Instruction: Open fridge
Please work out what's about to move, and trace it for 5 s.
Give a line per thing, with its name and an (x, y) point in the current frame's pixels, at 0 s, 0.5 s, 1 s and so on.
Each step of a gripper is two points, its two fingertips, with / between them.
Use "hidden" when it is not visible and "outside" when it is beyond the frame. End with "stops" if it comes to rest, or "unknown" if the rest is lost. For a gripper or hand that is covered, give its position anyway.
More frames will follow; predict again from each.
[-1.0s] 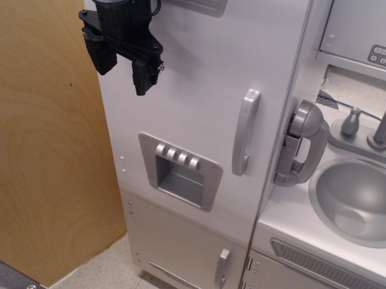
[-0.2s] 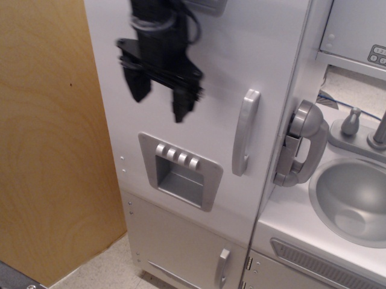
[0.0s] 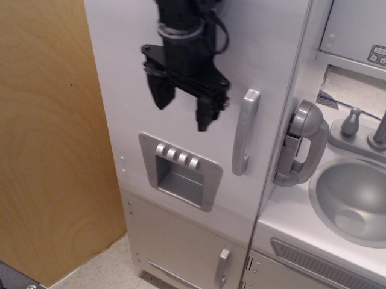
white fridge door with dispenser: (193, 107) (193, 107) (193, 107) (193, 107) (189, 110) (169, 119) (165, 120) (165, 120) (165, 120) (155, 123) (106, 138)
black robot gripper: (161, 108)/(202, 131) (183, 112)/(228, 133) (208, 124)/(254, 143) (224, 125)/(253, 136) (224, 134)/(242, 141) (161, 158)/(185, 173) (165, 192)/(203, 236) (221, 233)/(265, 280) (271, 197)/(322, 233) (226, 181)/(272, 214) (145, 172)/(191, 206)

